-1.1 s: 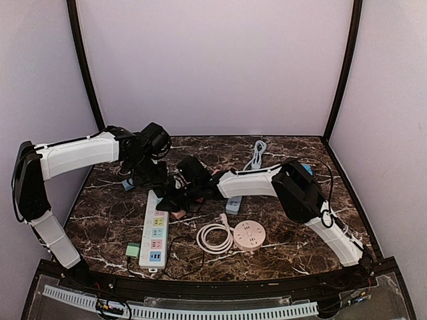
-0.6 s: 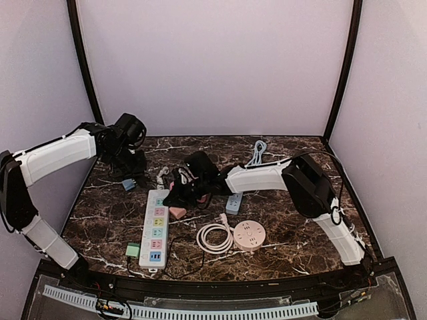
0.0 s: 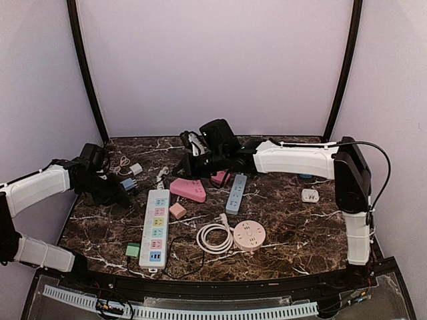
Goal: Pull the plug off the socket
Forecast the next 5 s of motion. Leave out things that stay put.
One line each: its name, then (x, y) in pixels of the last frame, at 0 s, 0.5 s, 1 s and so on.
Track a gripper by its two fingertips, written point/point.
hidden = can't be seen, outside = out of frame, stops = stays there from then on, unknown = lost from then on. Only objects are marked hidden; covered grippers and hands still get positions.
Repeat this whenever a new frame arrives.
black plug adapter: (121, 199) (122, 211) (125, 214) stops
robot's left gripper: (119, 199)/(124, 195) (118, 212)/(122, 207) (112, 215)/(122, 203) (113, 203)/(131, 188) (123, 180)/(145, 170) (113, 162)/(136, 155) (102, 167)/(124, 162) (89, 168)/(113, 163) (93, 171)/(116, 167) (98, 165)/(120, 164) (98, 165)/(120, 164)
robot's right gripper: (174, 174)/(174, 174) (192, 178)/(192, 178) (196, 176)/(198, 176) (204, 177)/(218, 176) (240, 164)/(264, 164) (295, 161)/(320, 162) (332, 166)/(355, 171) (314, 164)/(336, 163) (313, 158)/(335, 156) stops

